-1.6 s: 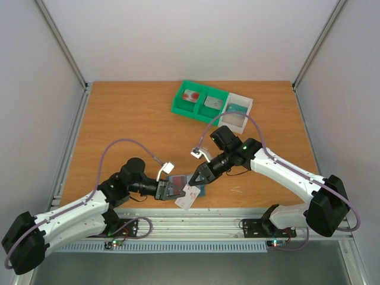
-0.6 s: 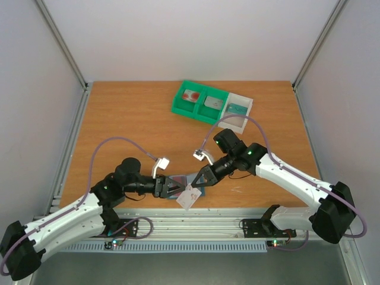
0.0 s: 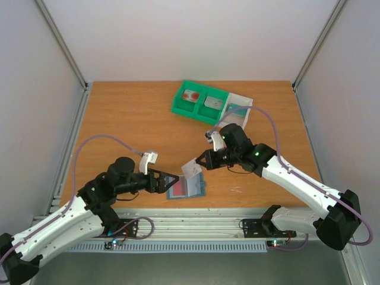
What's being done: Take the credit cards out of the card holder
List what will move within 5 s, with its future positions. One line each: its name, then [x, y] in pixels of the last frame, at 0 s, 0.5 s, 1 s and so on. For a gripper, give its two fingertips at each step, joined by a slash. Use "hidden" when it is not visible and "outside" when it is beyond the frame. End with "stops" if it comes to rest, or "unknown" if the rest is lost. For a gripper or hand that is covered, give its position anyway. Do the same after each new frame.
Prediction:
white patterned card: [191, 169] [202, 143] [212, 117] [216, 105] [215, 102] stops
robot's left gripper: [166, 174]/[179, 178] [155, 172]/[173, 174] [155, 173]/[173, 174] [154, 174]/[172, 176] [154, 174]/[172, 175] [155, 174]/[173, 175] [157, 175]/[174, 176] [157, 176]/[174, 176] [156, 178]/[172, 177] [161, 183]/[175, 181] [164, 183]/[176, 180]
robot's right gripper: [196, 160]/[196, 160] [206, 128]/[206, 128] [219, 105]/[219, 105] [219, 93]/[219, 93] [218, 90]/[218, 90] [215, 89]/[215, 89] [216, 89]/[218, 89] [217, 91]/[220, 92] [216, 98]/[219, 98] [203, 137]/[207, 136] [196, 167]/[200, 166]

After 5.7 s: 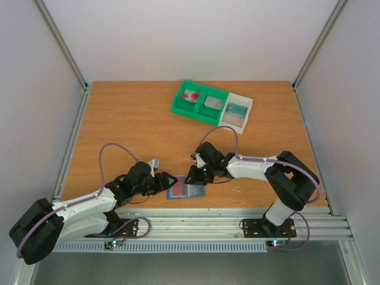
red and white card: [179, 186] [179, 186] [179, 186] [180, 186] [180, 186] [179, 186] [179, 186] [179, 185] [181, 185] [184, 184] [187, 184]
robot's left gripper: [168, 184]/[177, 180] [170, 183]/[178, 179] [170, 184]/[177, 181] [170, 186]/[177, 183] [171, 184]/[177, 181] [171, 181]/[178, 179] [172, 185]/[178, 182] [176, 184]/[177, 183] [178, 183]/[181, 182] [182, 183]/[185, 182] [186, 184]/[189, 183]
robot's right gripper: [185, 182]/[187, 181] [186, 183]/[186, 183] [186, 184]/[186, 183] [184, 185]/[185, 184] [185, 185]/[185, 185] [184, 185]/[184, 185] [184, 184]/[184, 184] [184, 185]/[184, 185] [183, 185]/[184, 185] [187, 184]/[187, 184] [194, 177]/[195, 176]

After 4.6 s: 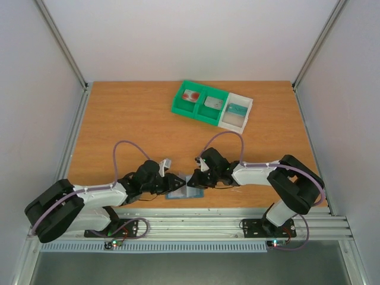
robot's left gripper: [183, 184]/[186, 183] [186, 185]/[190, 183] [188, 183]/[194, 181] [183, 181]/[188, 180] [182, 185]/[187, 184] [182, 185]/[187, 184] [187, 185]/[188, 185] [188, 185]/[188, 185] [184, 183]/[184, 183] [177, 180]/[177, 180] [176, 180]/[176, 180]
robot's right gripper: [187, 184]/[188, 183] [196, 175]/[198, 174] [200, 175]/[202, 174] [196, 179]/[198, 178] [194, 182]/[196, 181] [195, 184]/[196, 183] [195, 183]/[195, 183] [195, 183]/[195, 183] [195, 183]/[195, 183] [197, 180]/[198, 180] [195, 172]/[196, 170]

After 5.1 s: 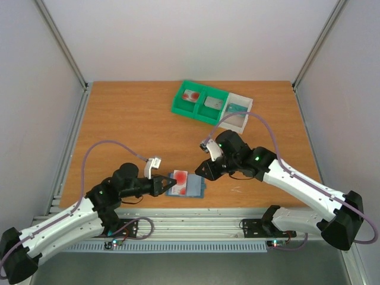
red and white card: [179, 182] [183, 194] [184, 196] [184, 198] [182, 181] [185, 155] [191, 128] [189, 106] [189, 97] [192, 94] [193, 95]
robot's left gripper: [176, 182]/[176, 182] [180, 193]/[180, 193] [181, 194]/[181, 194] [179, 193]/[180, 195] [153, 173]/[166, 180] [144, 172]/[160, 177] [149, 174]/[166, 177] [152, 173]/[170, 177] stops
robot's right gripper: [195, 172]/[197, 170] [191, 181]/[192, 177] [186, 185]/[187, 181] [185, 188]/[185, 188] [182, 177]/[182, 177] [189, 146]/[189, 146] [194, 122]/[194, 122] [193, 99]/[193, 99] [191, 90]/[191, 90] [193, 86]/[193, 86] [196, 85]/[196, 86]

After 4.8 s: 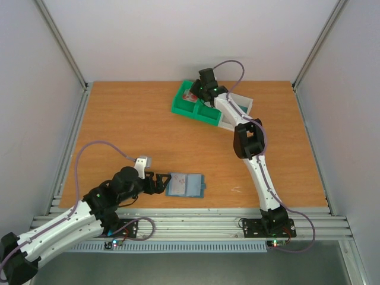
robot's left gripper: [154, 173]/[171, 177] [155, 171]/[171, 175] [153, 172]/[170, 175] [152, 177]/[170, 180] [150, 179]/[165, 180] [161, 181]/[172, 181] [169, 184]/[177, 183] [171, 186]/[176, 185] [173, 188]/[178, 187] [177, 188]/[181, 187] [179, 185]/[179, 185]
robot's right gripper: [194, 87]/[194, 87] [197, 85]/[197, 85] [195, 85]/[198, 86] [195, 82]/[201, 83] [197, 88]/[203, 88] [201, 126]/[207, 125] [200, 154]/[204, 152] [192, 172]/[196, 170] [190, 183]/[193, 181] [193, 182]/[196, 180] [187, 182]/[189, 180]

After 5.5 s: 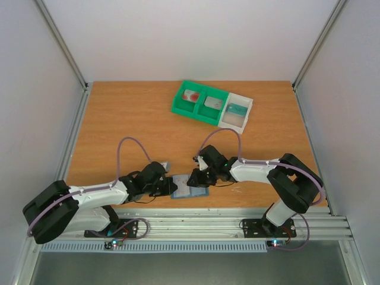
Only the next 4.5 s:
white patterned card: [182, 185] [182, 185] [183, 185] [184, 185] [184, 184] [186, 183] [187, 183] [189, 182] [194, 181] [197, 181]
robot's right gripper: [187, 184]/[189, 183] [186, 184]/[188, 183] [186, 183]/[186, 183] [188, 182]/[188, 182] [189, 182]/[189, 182] [190, 181]/[190, 181] [191, 180]/[192, 180] [194, 180]/[194, 180] [199, 178]/[199, 178] [201, 177]/[201, 177]

